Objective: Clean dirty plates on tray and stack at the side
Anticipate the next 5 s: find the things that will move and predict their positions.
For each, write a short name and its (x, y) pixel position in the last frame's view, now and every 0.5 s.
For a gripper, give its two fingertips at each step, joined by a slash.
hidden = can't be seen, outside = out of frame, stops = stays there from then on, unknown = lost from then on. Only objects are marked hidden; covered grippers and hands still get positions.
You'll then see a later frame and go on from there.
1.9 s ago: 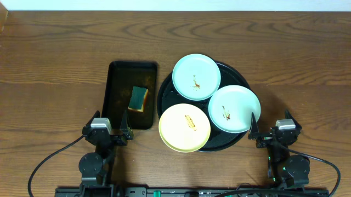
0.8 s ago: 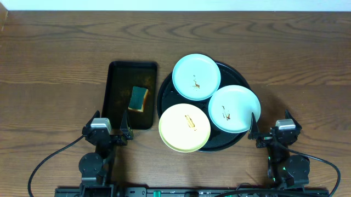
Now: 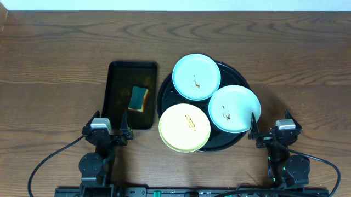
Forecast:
robot's left gripper: (99, 113)/(124, 112) (99, 113)/(124, 112) (101, 116)/(126, 114) (106, 113)/(130, 110) (109, 113)/(133, 109) (113, 96)/(136, 95) (125, 95)/(145, 97) (124, 96)/(144, 99) (129, 97)/(144, 100) (132, 97)/(142, 99) (134, 98)/(140, 99)

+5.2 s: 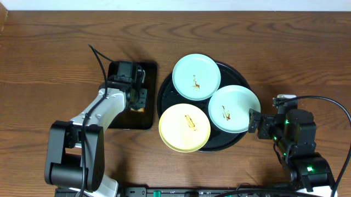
green and orange sponge: (138, 99) (137, 97) (134, 91) (129, 80) (126, 72) (126, 72) (125, 71) (125, 71) (125, 71) (125, 71) (129, 92)
robot's left gripper: (134, 99)/(140, 99) (137, 99)/(138, 99) (132, 89)/(133, 89) (126, 81)/(127, 81) (123, 73)/(124, 73) (120, 71)/(121, 71) (120, 72)/(122, 72) (120, 72)/(122, 72) (120, 72)/(122, 72) (120, 72)/(122, 72) (124, 94)/(125, 94)
robot's right gripper: (250, 110)/(279, 112) (250, 110)/(279, 112) (250, 110)/(279, 112) (256, 109)/(284, 112) (251, 107)/(276, 111) (254, 106)/(276, 111) (255, 112)/(267, 115) (257, 112)/(262, 113) (259, 111)/(259, 111) stops

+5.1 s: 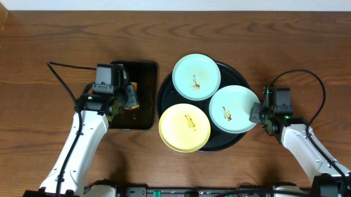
green and orange sponge: (130, 96) (148, 91) (191, 93) (230, 106) (236, 114) (226, 107) (213, 97) (201, 99) (182, 94) (153, 88) (135, 86)
light blue plate: (235, 109) (235, 109) (235, 109) (235, 109) (235, 110) (235, 110) (235, 111) (237, 111) (239, 106) (243, 100) (243, 93)
robot's left gripper: (126, 95)/(127, 95) (141, 91)/(142, 90) (190, 84)/(190, 84) (234, 105)/(235, 105) (233, 114)/(234, 115) (221, 106)/(222, 106) (212, 93)/(213, 93) (197, 99)/(198, 99) (180, 95)/(181, 95) (145, 88)/(146, 87) (129, 85)/(130, 84)
robot's right gripper: (259, 111)/(259, 111) (259, 111)/(259, 111) (259, 111)/(259, 111) (259, 112)/(259, 112) (259, 112)/(259, 112) (259, 114)/(259, 114) (257, 116)/(261, 117) (260, 114)/(260, 114) (264, 108)/(264, 108) (269, 95)/(269, 95) (260, 84)/(260, 84)

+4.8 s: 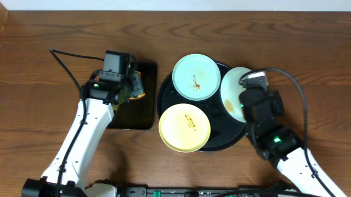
green and orange sponge: (136, 86) (134, 86) (134, 88) (134, 88) (134, 89) (134, 89) (134, 89) (134, 89) (138, 90) (160, 94) (174, 101)
light blue plate: (243, 95) (242, 91) (248, 89) (271, 85) (297, 91) (295, 96) stops
yellow plate: (184, 127) (184, 127) (184, 127) (184, 127) (184, 127) (184, 127) (184, 127) (184, 127) (185, 128) (190, 128) (192, 128)
robot's left gripper: (130, 85)/(131, 84) (129, 85)/(130, 84) (129, 86)/(130, 86) (129, 87)/(130, 86) (128, 88)/(129, 88) (128, 88)/(129, 88) (128, 88)/(129, 88) (128, 88)/(129, 88) (128, 89)/(129, 88) (154, 90)/(155, 90) (191, 118)/(192, 118)
robot's right gripper: (265, 88)/(265, 88) (255, 82)/(255, 82) (261, 84)/(261, 84) (305, 84)/(305, 84) (331, 103)/(331, 103) (315, 99)/(323, 106) (261, 94)/(270, 99) (211, 129)/(219, 130) (209, 134)/(209, 135) (213, 129)/(213, 129) (217, 126)/(217, 126)

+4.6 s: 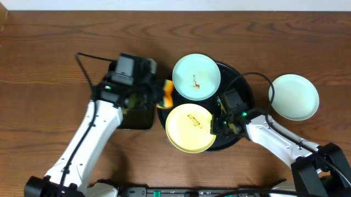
green and orange sponge: (165, 94) (177, 103) (189, 112) (201, 121) (183, 109) (164, 101) (145, 100) stops
yellow plate: (191, 128) (192, 128) (193, 127) (194, 126) (197, 126) (200, 125) (201, 123) (206, 121) (226, 102) (236, 90) (239, 87)
robot's left gripper: (162, 93)/(163, 93) (196, 122)/(197, 122) (204, 127)/(205, 127) (198, 119)/(199, 120) (185, 112)/(186, 112) (158, 98)/(159, 98) (140, 98)/(141, 98) stops
robot's right gripper: (215, 128)/(215, 128) (217, 126)/(217, 126) (218, 126)/(218, 126) (218, 127)/(218, 127) (220, 128)/(220, 128) (222, 130)/(226, 130) (223, 128)/(223, 128) (230, 121)/(230, 121) (253, 94)/(253, 94) (258, 82)/(258, 82) (250, 77)/(250, 77)

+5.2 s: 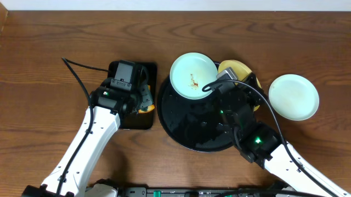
green and orange sponge: (145, 100) (145, 100) (145, 100) (145, 100) (145, 100) (145, 100) (145, 100) (145, 100) (146, 99) (170, 101) (196, 110)
yellow plate: (240, 86) (254, 88) (286, 90) (299, 94) (296, 97) stops
light blue plate: (194, 76) (194, 76) (194, 76) (194, 76) (194, 76) (194, 76) (194, 79) (194, 83) (197, 91) (200, 106) (199, 110)
robot's left gripper: (140, 98)/(141, 98) (140, 98)/(141, 98) (140, 98)/(141, 98) (140, 98)/(141, 98) (140, 98)/(141, 98) (140, 98)/(141, 98) (140, 98)/(141, 98) (140, 98)/(141, 98) (140, 98)/(141, 98) (164, 96)/(165, 96) (197, 109)/(198, 109)
robot's right gripper: (252, 75)/(252, 75) (271, 86)/(271, 86) (318, 96)/(318, 96) (328, 99)/(328, 99) (293, 85)/(298, 89) (250, 71)/(258, 72) (224, 68)/(232, 68) (216, 75)/(221, 75) (219, 91)/(219, 91) (223, 111)/(223, 111) (222, 111)/(222, 111)

